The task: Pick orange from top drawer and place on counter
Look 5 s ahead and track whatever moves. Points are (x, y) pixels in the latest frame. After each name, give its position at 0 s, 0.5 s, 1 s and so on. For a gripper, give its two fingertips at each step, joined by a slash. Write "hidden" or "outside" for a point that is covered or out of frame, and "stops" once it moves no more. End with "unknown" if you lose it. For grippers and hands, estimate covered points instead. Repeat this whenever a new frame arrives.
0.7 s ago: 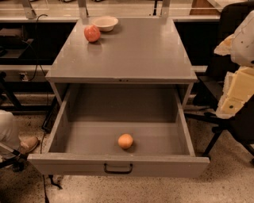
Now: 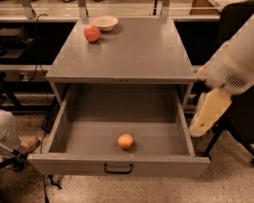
robot gripper: (194, 134)/(197, 74) (155, 147)/(166, 98) (138, 149)/(153, 107) (130, 145)/(147, 108) (125, 144)/(142, 110) (120, 143)/(137, 113) (115, 143)/(133, 116) (117, 146)/(133, 121) (118, 149)/(134, 126) (119, 146)/(125, 135) (119, 143)/(124, 133)

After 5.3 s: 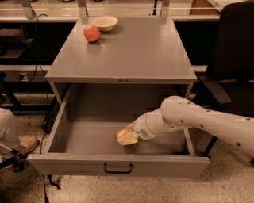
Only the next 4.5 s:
orange: (124, 136) (132, 121) (140, 106) (145, 92) (147, 81) (145, 61) (138, 52) (131, 51) (128, 52) (128, 52)
robot gripper: (119, 141)/(124, 131) (127, 126)/(132, 115) (135, 112)/(140, 99) (141, 98)/(146, 84) (142, 88)/(148, 73) (139, 67)/(145, 54) (132, 57)/(138, 47) (126, 55)/(131, 46) (123, 56)/(127, 48) (123, 56)/(127, 48)

